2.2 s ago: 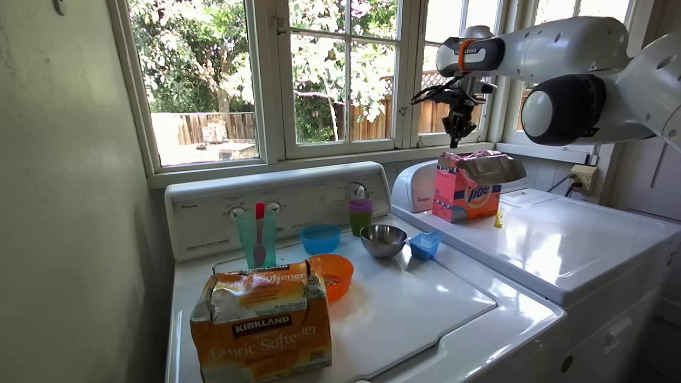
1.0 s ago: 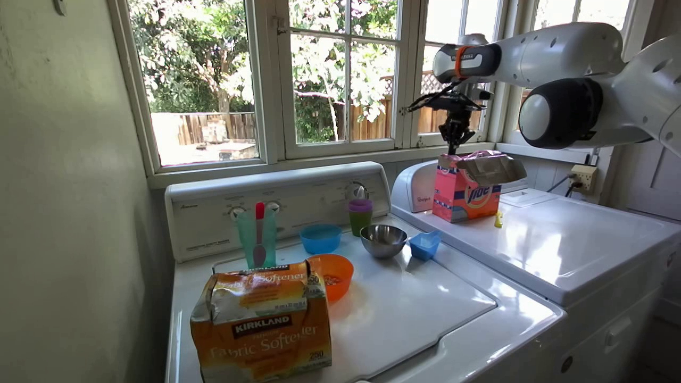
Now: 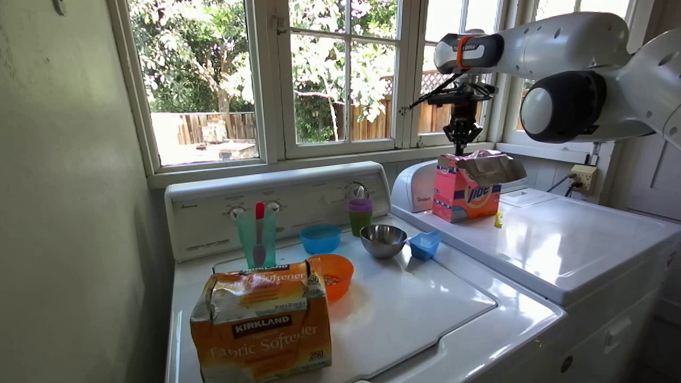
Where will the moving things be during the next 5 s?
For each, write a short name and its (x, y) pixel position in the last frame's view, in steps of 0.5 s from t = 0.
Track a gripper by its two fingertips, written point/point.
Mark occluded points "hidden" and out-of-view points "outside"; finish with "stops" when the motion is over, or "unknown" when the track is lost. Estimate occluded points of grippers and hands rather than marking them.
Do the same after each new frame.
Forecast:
gripper: (460, 157)/(460, 157) (453, 150)/(452, 150) (448, 158)/(448, 158) (450, 154)/(450, 154) (462, 149)/(461, 148) (456, 151)/(455, 151) (454, 160)/(454, 160) (468, 157)/(467, 157) (477, 158)/(477, 158) (464, 154)/(463, 154) (465, 153)/(453, 151)

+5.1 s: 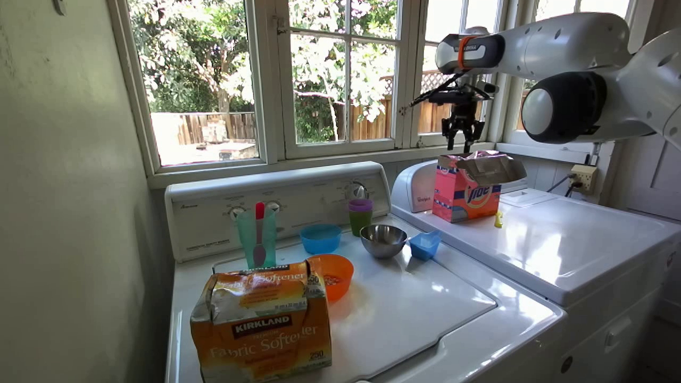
clear bag with pink zipper: (470, 172) (470, 172) (470, 172) (468, 171) (459, 162) (452, 156) (452, 161) stops
gripper: (467, 153)/(452, 151) (469, 154)/(449, 150) (461, 161)/(453, 159) (456, 161)/(456, 161) (447, 140)/(446, 140) (439, 133)/(436, 132) (450, 124)/(436, 118) (453, 130)/(447, 127) (450, 128)/(450, 128) (450, 131)/(450, 131) (454, 144)/(454, 143)

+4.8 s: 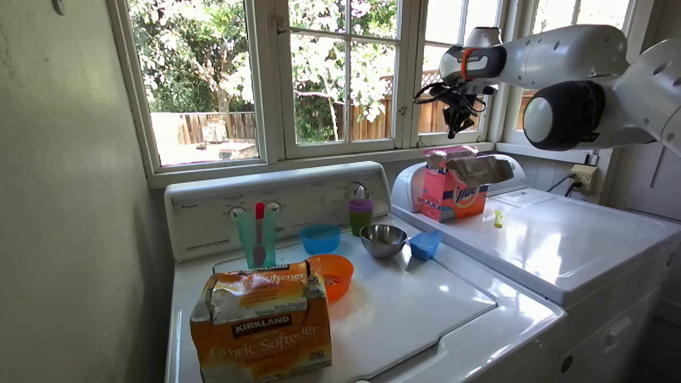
gripper: (452, 139)/(452, 139) (457, 149)/(457, 149) (459, 149)/(459, 149) (457, 141)/(457, 141) (456, 141)/(456, 141) (456, 149)/(456, 149) (458, 148)/(458, 148) (465, 148)/(465, 148) (463, 147)/(463, 147) (457, 138)/(456, 138) (456, 146)/(456, 146)

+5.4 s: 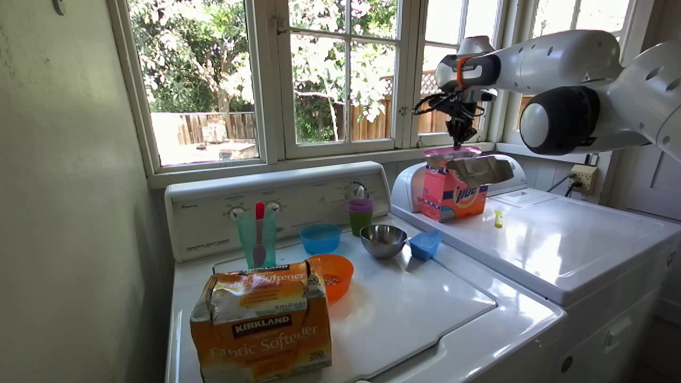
gripper: (458, 150)/(457, 150) (462, 157)/(461, 157) (463, 161)/(463, 161) (459, 164)/(459, 164) (460, 168)/(459, 168) (459, 167)/(459, 166) (460, 171)/(456, 169) (462, 168)/(450, 162) (463, 165)/(448, 158) (462, 160)/(446, 153) (461, 128)/(445, 121)

